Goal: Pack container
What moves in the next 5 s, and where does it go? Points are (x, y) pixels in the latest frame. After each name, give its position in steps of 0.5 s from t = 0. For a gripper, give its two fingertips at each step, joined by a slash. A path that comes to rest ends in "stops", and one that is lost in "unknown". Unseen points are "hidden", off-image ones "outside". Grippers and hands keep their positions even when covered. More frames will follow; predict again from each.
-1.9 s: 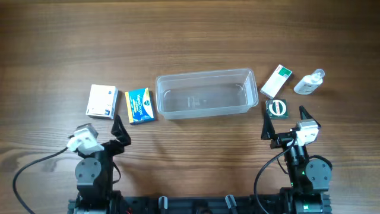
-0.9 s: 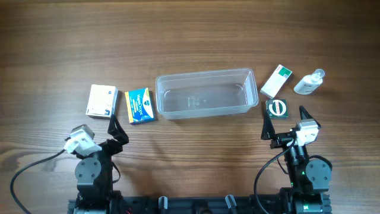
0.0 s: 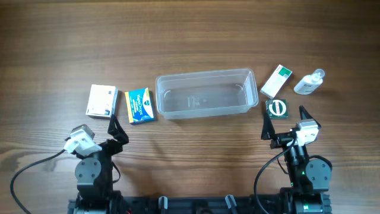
left gripper: (81, 128)/(113, 114) (81, 128)/(113, 114) (81, 128)/(113, 114) (81, 128)/(113, 114) (81, 128)/(113, 114) (81, 128)/(113, 114) (89, 108)/(121, 96) (98, 89)/(130, 78) (110, 87)/(142, 80) (119, 92)/(150, 87) (122, 96)/(152, 91)

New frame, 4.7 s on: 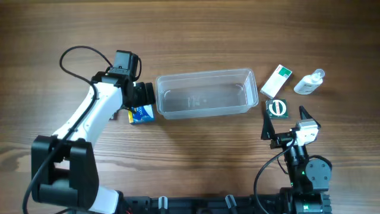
blue and yellow VapoDrops box: (140, 106) (140, 106) (140, 106) (140, 106) (137, 107) (139, 82) (150, 82) (163, 88) (176, 95) (178, 96) (180, 97)
left gripper: (122, 94)/(151, 89) (123, 97)/(152, 93) (123, 101)/(153, 96) (125, 104)/(152, 99) (124, 105)/(149, 101) (126, 80)/(152, 75) (138, 79)/(163, 74) (151, 85)/(177, 80) (164, 91)/(191, 87) (174, 93)/(197, 90) (183, 95)/(204, 93)

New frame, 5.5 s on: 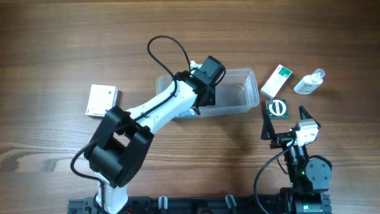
blue and yellow VapoDrops box: (181, 99) (181, 99) (178, 99) (176, 99) (174, 99) (174, 99) (174, 99) (174, 99) (174, 98) (173, 96) (173, 95)
left gripper: (193, 97)/(210, 96) (194, 99)/(208, 98) (192, 99)/(205, 98) (189, 99)/(202, 99) (174, 86)/(188, 86) (167, 107)/(180, 106) (168, 121)/(180, 120) (167, 120)/(180, 118) (166, 118)/(179, 117) (154, 114)/(167, 112) (119, 102)/(138, 96)

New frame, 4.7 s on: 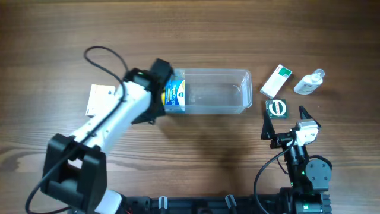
white Hansaplast box: (102, 101) (102, 101) (102, 101) (102, 101) (102, 102) (108, 100) (115, 85) (153, 72) (171, 79) (189, 86) (199, 91)
left gripper: (145, 111)/(160, 109) (102, 96)/(123, 87) (67, 82)/(96, 70) (74, 82)/(105, 76) (86, 95)/(114, 93) (94, 93)/(119, 91) (101, 76)/(127, 74) (140, 63)/(166, 64) (158, 71)/(184, 72) (176, 79)/(202, 79) (189, 83)/(215, 84)

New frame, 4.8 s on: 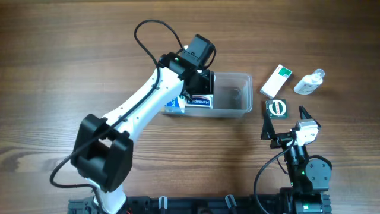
white Hansaplast box: (199, 90) (199, 92) (199, 95) (199, 96) (198, 96) (198, 96) (197, 96) (197, 96) (197, 96) (195, 95) (194, 95)
left gripper: (186, 83)/(213, 84) (194, 83)/(217, 84) (201, 84)/(221, 84) (213, 94)/(227, 94) (212, 96)/(224, 97) (210, 97)/(220, 97) (208, 96)/(218, 97) (208, 96)/(218, 97) (199, 91)/(210, 90) (154, 62)/(170, 57) (121, 47)/(139, 39)

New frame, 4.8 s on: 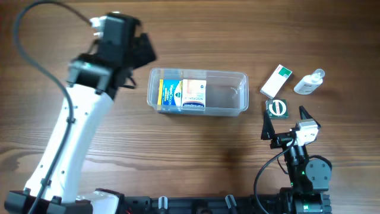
left gripper: (129, 46)/(148, 39) (111, 48)/(128, 39) (93, 49)/(108, 38) stops
right gripper: (265, 112)/(300, 106) (265, 111)/(299, 107) (264, 110)/(297, 108) (286, 93)/(316, 99) (311, 81)/(333, 78) (318, 85)/(334, 68) (317, 87)/(327, 67) (315, 81)/(328, 63) (306, 68)/(325, 56) (298, 65)/(317, 55) (296, 69)/(315, 60)

